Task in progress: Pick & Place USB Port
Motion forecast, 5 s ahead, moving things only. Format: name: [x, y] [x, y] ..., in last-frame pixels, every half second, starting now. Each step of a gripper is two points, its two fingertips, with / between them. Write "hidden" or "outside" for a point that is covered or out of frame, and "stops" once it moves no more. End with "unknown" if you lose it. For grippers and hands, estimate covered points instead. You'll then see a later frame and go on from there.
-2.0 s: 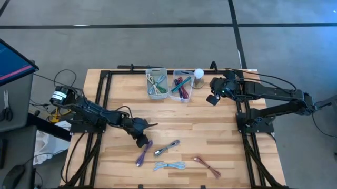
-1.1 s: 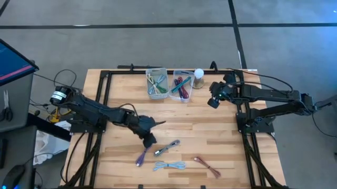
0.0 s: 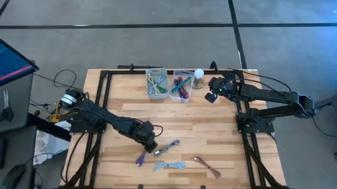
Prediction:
purple USB cable: [144, 153] [144, 153] [144, 153] [144, 153] [144, 153] [144, 141] hidden [154, 76] [156, 81] [157, 83] [158, 85]
robot's left gripper: [149, 141]/[149, 141] [149, 145]/[149, 145] [148, 145]/[149, 146] [147, 142]/[149, 146] [145, 142]/[147, 144] [151, 135]/[151, 135] [156, 96]/[156, 96] [155, 71]/[155, 71] [159, 73]/[159, 74] [157, 72]/[158, 73] [161, 75]/[162, 77]

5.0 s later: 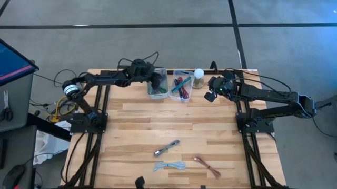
robot's left gripper: [161, 75]/[162, 77] [163, 98]/[163, 100] [163, 114]/[164, 117] [164, 119]/[165, 122] [165, 135]/[166, 137] [163, 142]/[164, 145] [166, 144]/[167, 148] [173, 134]/[174, 136] [168, 135]/[169, 138] [171, 143]/[172, 145] [170, 141]/[171, 144]

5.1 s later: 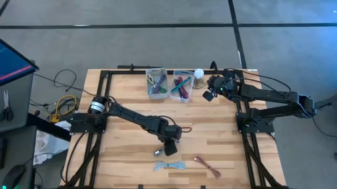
gray USB cable: [167, 148] [167, 148] [171, 148] [175, 134] [177, 109] [178, 83] [181, 81] [181, 83] [181, 86] stops
robot's left gripper: [171, 142]/[172, 144] [171, 144]/[172, 146] [174, 147]/[175, 149] [180, 138]/[180, 138] [184, 92]/[184, 92] [180, 72]/[180, 72] [183, 76]/[183, 76] [182, 77]/[182, 77] [181, 75]/[182, 76] [179, 85]/[179, 87] [165, 95]/[165, 97]

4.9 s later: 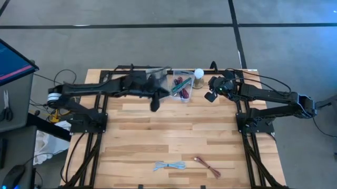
robot's left gripper: [170, 93]/[170, 94] [146, 106]/[146, 107] [139, 111]/[140, 112] [140, 111]/[140, 112] [140, 111]/[140, 112] [140, 111]/[140, 112] [140, 111]/[140, 112] [141, 109]/[141, 111] stops
robot's right gripper: [209, 82]/[211, 79] [209, 92]/[210, 89] [220, 120]/[220, 118] [215, 139]/[215, 137] [214, 139]/[215, 139] [208, 142]/[208, 142] [207, 141]/[208, 140] [206, 146]/[208, 144] [209, 151]/[212, 150] [207, 162]/[209, 161] [202, 169]/[205, 166]

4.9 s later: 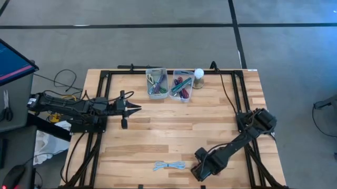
pink USB cable: [207, 167] [207, 167] [200, 155] [192, 142] [185, 130] [170, 103] [163, 89] [160, 85] [157, 80] stops
robot's right gripper: [203, 168]/[206, 165] [203, 167]/[203, 167] [202, 165]/[202, 165] [197, 151]/[197, 151] [186, 123]/[186, 123] [167, 96]/[167, 96] [160, 79]/[160, 79] [156, 76]/[156, 76] [155, 77]/[155, 77] [155, 78]/[157, 76] [172, 97]/[173, 95]

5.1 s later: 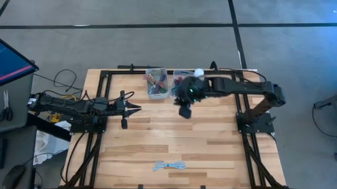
light blue USB cable: [170, 165] [170, 165] [170, 165] [170, 165] [170, 165] [170, 165] [170, 165] [170, 165] [167, 144] [164, 118] [161, 92]
robot's right gripper: [174, 104]/[175, 101] [177, 132]/[178, 129] [180, 153]/[181, 149] [178, 164]/[179, 157] [177, 167]/[178, 161] [177, 167]/[178, 162] [179, 166]/[179, 161] [179, 164]/[179, 164] [174, 146]/[174, 146] [171, 114]/[171, 114] [163, 92]/[163, 92]

